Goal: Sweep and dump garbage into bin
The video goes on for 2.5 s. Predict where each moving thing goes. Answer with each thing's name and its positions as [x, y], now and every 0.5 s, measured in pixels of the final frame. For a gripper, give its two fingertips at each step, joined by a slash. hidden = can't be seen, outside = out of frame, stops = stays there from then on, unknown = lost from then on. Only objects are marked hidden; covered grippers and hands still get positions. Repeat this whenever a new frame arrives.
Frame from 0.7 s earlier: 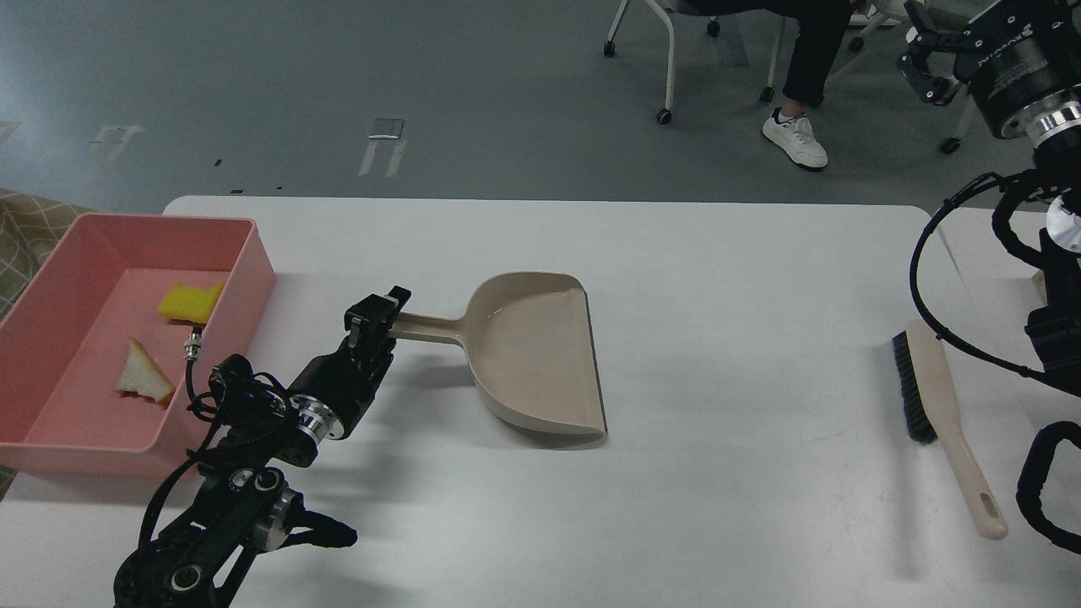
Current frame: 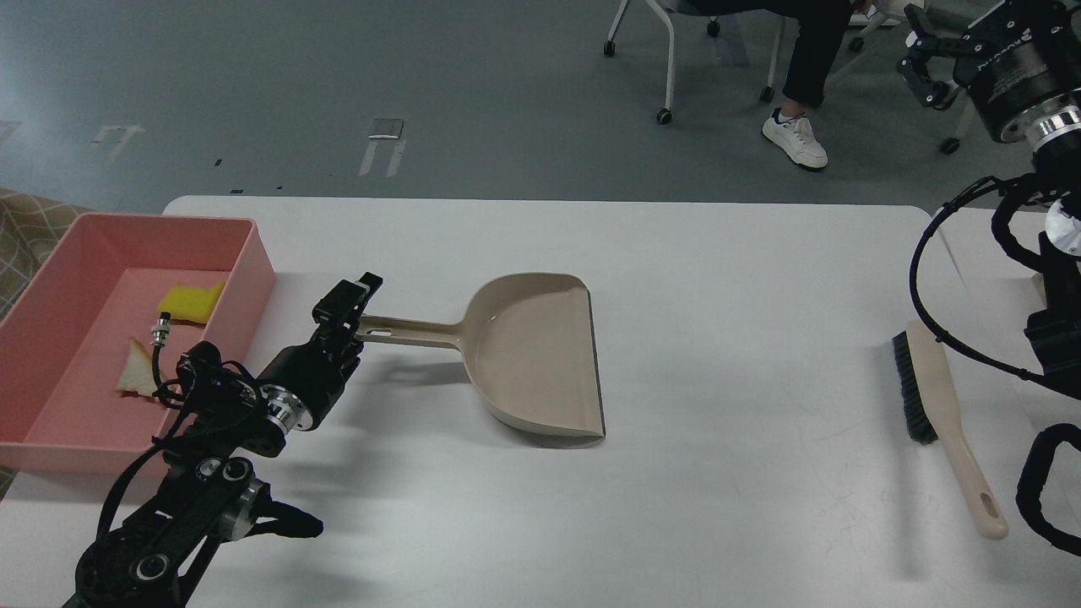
robot's left gripper: [374, 280]/[369, 318] [340, 275]/[333, 313] [324, 249]/[316, 286] [284, 104]/[284, 151] [289, 21]/[301, 76] outside/[411, 50]
robot's right gripper: outside outside/[920, 8] outside/[922, 9] outside/[931, 3] outside outside

